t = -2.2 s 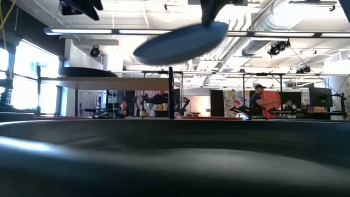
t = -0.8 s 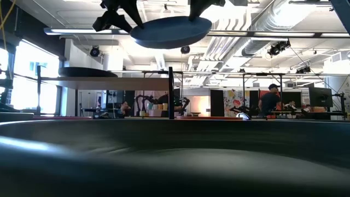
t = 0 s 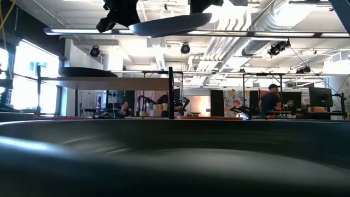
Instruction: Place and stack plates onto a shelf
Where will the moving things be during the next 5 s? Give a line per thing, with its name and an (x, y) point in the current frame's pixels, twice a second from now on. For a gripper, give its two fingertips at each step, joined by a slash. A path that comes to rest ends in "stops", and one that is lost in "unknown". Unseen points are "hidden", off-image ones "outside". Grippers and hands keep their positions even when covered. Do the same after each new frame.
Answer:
blue plate: (170, 25) (159, 38) (136, 49) (112, 52) (91, 57) (87, 60) (86, 62) (87, 66) stops
robot's left gripper: (142, 33)/(142, 33) (131, 43)/(131, 43) (110, 49)/(110, 49) (85, 48)/(85, 48) (61, 48)/(61, 48) (61, 52)/(62, 52) (57, 54)/(58, 54) (56, 55)/(59, 55) (61, 55)/(66, 55) (60, 43)/(65, 41) (60, 33)/(64, 30)
robot's right gripper: (190, 21)/(190, 21) (186, 22)/(190, 24) (189, 28)/(193, 29) (191, 30)/(194, 31) (192, 31)/(194, 32) (192, 31)/(194, 32) (192, 31)/(194, 32) (192, 31)/(194, 32) (190, 30)/(192, 31) (198, 30)/(200, 35) (203, 52)/(208, 57)

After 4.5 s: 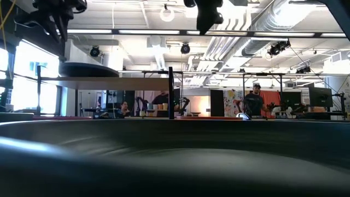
black plate: (5, 118) (5, 118) (5, 118) (5, 118) (5, 118) (5, 118) (5, 118) (5, 118) (5, 118) (6, 111) (9, 96)
robot's left gripper: (60, 43)/(65, 41) (60, 33)/(64, 30) (69, 22)/(71, 17) (47, 7)/outside (1, 10)/outside (7, 55)/outside (19, 75)/(5, 75) (23, 94)/(8, 94) (33, 111)/(20, 112) (34, 125)/(22, 126) (23, 125)/(21, 125)
robot's right gripper: (198, 30)/(200, 35) (203, 52)/(208, 57) (184, 31)/(190, 40) (181, 26)/(188, 35) (220, 27)/(222, 36) (238, 33)/(237, 40) (251, 30)/(248, 35) (240, 28)/(240, 32) stops

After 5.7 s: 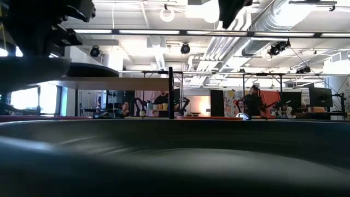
black plate: (12, 74) (44, 64) (93, 57) (132, 41) (141, 40) (145, 42) (145, 42) (142, 46) (122, 50) (103, 54) (95, 58)
robot's left gripper: (39, 71)/(39, 71) (48, 56)/(48, 56) (79, 54)/(80, 54) (110, 46)/(110, 46) (115, 46)/(115, 46) (120, 44)/(121, 43) (121, 44)/(121, 44) (118, 48)/(118, 48) (98, 49)/(98, 49) (75, 48)/(75, 48) (66, 52)/(66, 52)
robot's right gripper: (222, 23)/(224, 28) (185, 18)/(193, 26) (162, 19)/(170, 26) (164, 28)/(171, 34) (168, 32)/(171, 35) (171, 35)/(171, 36) (169, 35)/(170, 35) (169, 35)/(174, 39) (173, 27)/(178, 30) (179, 35)/(184, 37) (181, 36)/(185, 38)

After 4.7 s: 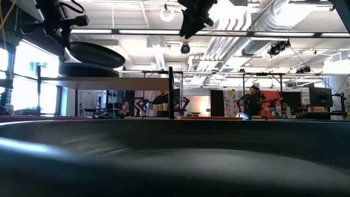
blue plate: (89, 68) (90, 69) (91, 69) (94, 69) (95, 69) stops
black plate: (96, 55) (94, 60) (93, 63) (94, 64) (96, 65) stops
black plate: (89, 73) (90, 73) (91, 73) (94, 73) (95, 73) stops
robot's left gripper: (70, 49)/(70, 49) (64, 52)/(64, 52) (66, 59)/(68, 59) (67, 60)/(69, 60) (69, 60)/(70, 60) (72, 59)/(74, 59) (109, 39)/(110, 38) (107, 22)/(107, 21) (84, 4)/(84, 2) outside (75, 2)/outside
robot's right gripper: (180, 36)/(184, 38) (181, 36)/(184, 38) (181, 36)/(184, 38) (182, 37)/(186, 39) (182, 37)/(186, 39) (183, 38)/(186, 39) (191, 42)/(194, 44) (192, 50)/(194, 54) (195, 68)/(197, 70) (199, 94)/(201, 93) (218, 121)/(218, 118)

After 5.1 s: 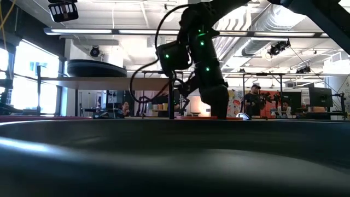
red plate: (208, 120) (208, 120) (210, 120) (220, 111) (225, 84) (214, 48) (197, 17) (194, 14) (194, 16) (186, 23) (178, 30)
robot's left gripper: (75, 2)/outside (79, 6)/(78, 3) (79, 6)/(78, 3) (79, 8)/(78, 5) (76, 16)/(75, 14) (92, 26)/(92, 24) (126, 18)/(127, 16) (136, 1)/outside (142, 24)/(145, 18) (142, 30)/(144, 25) (140, 35)/(142, 30)
robot's right gripper: (223, 124)/(223, 120) (212, 125)/(213, 122) (215, 130)/(216, 127) (223, 115)/(223, 115) (221, 78)/(221, 78) (215, 43)/(215, 43) (203, 16)/(203, 16) (202, 14)/(202, 14) (205, 17)/(205, 17) (206, 31)/(206, 31) (202, 34)/(202, 34)

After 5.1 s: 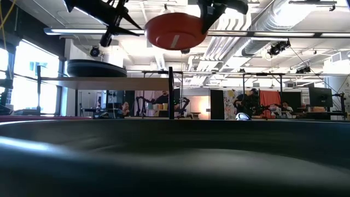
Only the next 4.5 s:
red plate: (176, 31) (173, 30) (170, 29) (167, 29) (164, 29) (148, 34) (128, 40) (109, 46) (94, 56) (95, 64)
robot's left gripper: (140, 35)/(142, 31) (140, 36)/(142, 31) (140, 39)/(142, 34) (140, 40)/(141, 38) (139, 42)/(139, 41) (132, 43)/(132, 43) (107, 38)/(107, 38) (81, 46)/(81, 46) (65, 53)/(65, 53) (68, 62)/(69, 62)
robot's right gripper: (201, 33)/(201, 33) (199, 30)/(199, 30) (197, 31)/(197, 31) (193, 29)/(193, 29) (188, 26)/(188, 25) (191, 26)/(186, 22) (192, 27)/(188, 22) (191, 31)/(188, 27) stops

